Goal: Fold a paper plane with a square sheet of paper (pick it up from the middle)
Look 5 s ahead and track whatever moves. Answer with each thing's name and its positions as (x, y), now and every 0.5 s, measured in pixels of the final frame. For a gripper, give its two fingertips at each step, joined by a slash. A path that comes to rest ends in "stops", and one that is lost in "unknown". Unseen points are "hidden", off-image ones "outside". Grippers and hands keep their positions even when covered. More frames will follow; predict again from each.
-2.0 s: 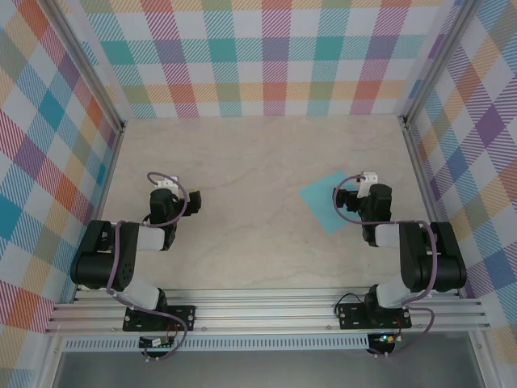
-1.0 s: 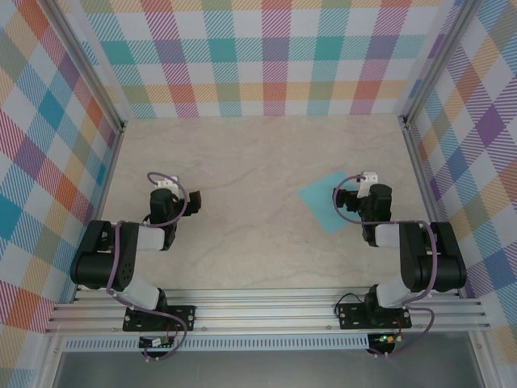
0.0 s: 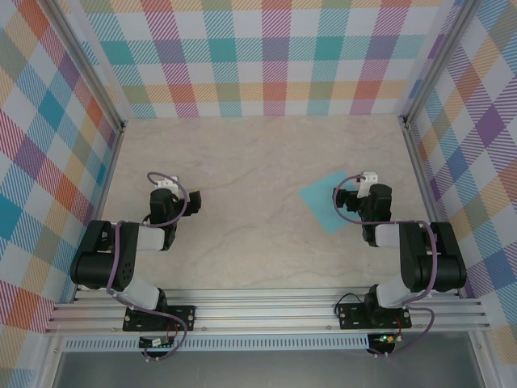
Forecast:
light blue square paper: (335, 201) (335, 201) (335, 201) (335, 201) (333, 203) (321, 208) (315, 211) (315, 211) (308, 216) stops
robot's left gripper: (167, 193)/(194, 192) (165, 191)/(192, 189) (142, 185)/(169, 175) (174, 212)/(195, 198) (191, 220)/(213, 209) (200, 220)/(223, 210) (221, 222)/(245, 215) (226, 219)/(250, 213) (227, 218)/(251, 213) (230, 214)/(253, 207) (235, 214)/(258, 208)
robot's right gripper: (339, 188)/(365, 187) (338, 186)/(364, 186) (332, 176)/(354, 186) (315, 194)/(333, 204) (311, 201)/(329, 210) (292, 209)/(311, 218) (309, 196)/(330, 203) (310, 210)/(330, 219) (298, 222)/(319, 230) (296, 214)/(323, 212) (293, 214)/(320, 211)

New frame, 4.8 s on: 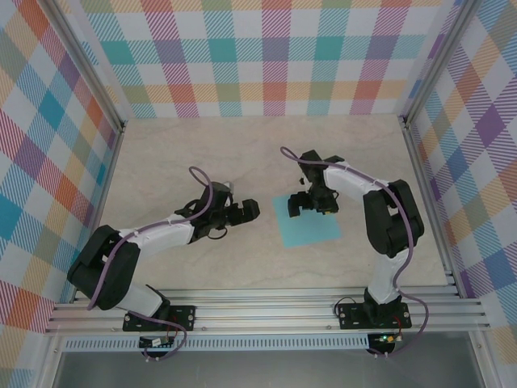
light blue square paper: (306, 217) (306, 217) (306, 217) (307, 217) (309, 216) (308, 216) (301, 214) (289, 210) (289, 216) (290, 219) (295, 221)
robot's left gripper: (233, 216)/(256, 210) (235, 215)/(258, 209) (235, 215)/(258, 209) (235, 216)/(258, 209) (235, 215)/(258, 208) (232, 213)/(255, 206) (226, 212)/(250, 205) (225, 211)/(249, 204) (230, 215)/(254, 208) (241, 216)/(263, 211) (250, 216)/(269, 212)
robot's right gripper: (295, 216)/(322, 213) (293, 220)/(319, 216) (295, 220)/(320, 216) (297, 219)/(318, 217) (300, 219)/(315, 217) (302, 214)/(311, 213) (297, 213)/(304, 214) (282, 207)/(289, 208) (282, 213)/(289, 217) (293, 218)/(306, 223) (300, 219)/(315, 224)

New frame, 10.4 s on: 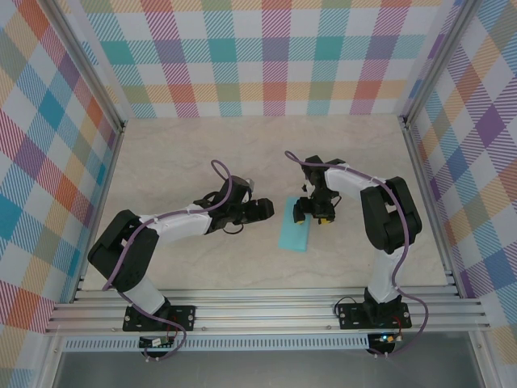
robot's left gripper: (254, 214)/(272, 210) (257, 216)/(272, 212) (272, 216)/(278, 214) (272, 215)/(278, 214) (272, 216)/(278, 214) (287, 219)/(287, 219) (288, 223)/(288, 223) stops
robot's right gripper: (299, 223)/(318, 223) (300, 223)/(319, 223) (300, 223)/(318, 223) (299, 223)/(318, 223) (300, 223)/(319, 223) (300, 223)/(319, 223) (300, 223)/(319, 223) (298, 218)/(320, 219) (297, 213)/(302, 216) (300, 223)/(305, 226) (300, 221)/(305, 225)

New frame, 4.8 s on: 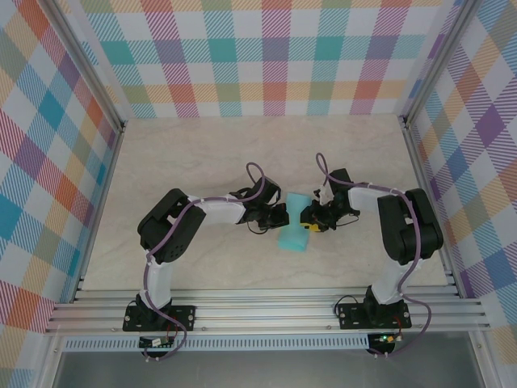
robot's right gripper: (300, 224)/(306, 227) (298, 227)/(303, 231) (299, 229)/(304, 232) (299, 240)/(304, 244) (298, 240)/(304, 243) (299, 243)/(306, 246) (299, 249)/(305, 252) (298, 230)/(304, 233) (300, 225)/(306, 228) (301, 221)/(307, 224) (302, 210)/(308, 214)

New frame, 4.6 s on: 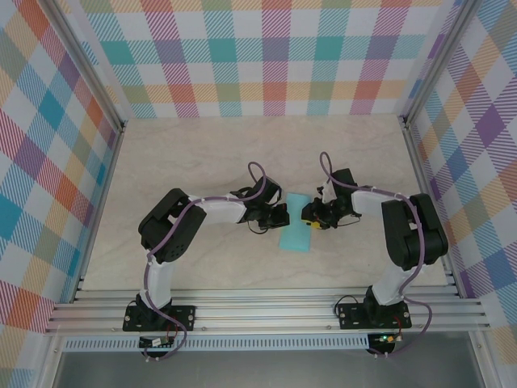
robot's right gripper: (301, 220)/(307, 223) (302, 213)/(308, 216) (301, 200)/(307, 203) (303, 205)/(309, 209) (305, 198)/(310, 202) (305, 194)/(311, 198) (305, 198)/(311, 202) (305, 197)/(311, 201) (306, 208)/(312, 213) (303, 222)/(309, 227) (301, 222)/(308, 227)

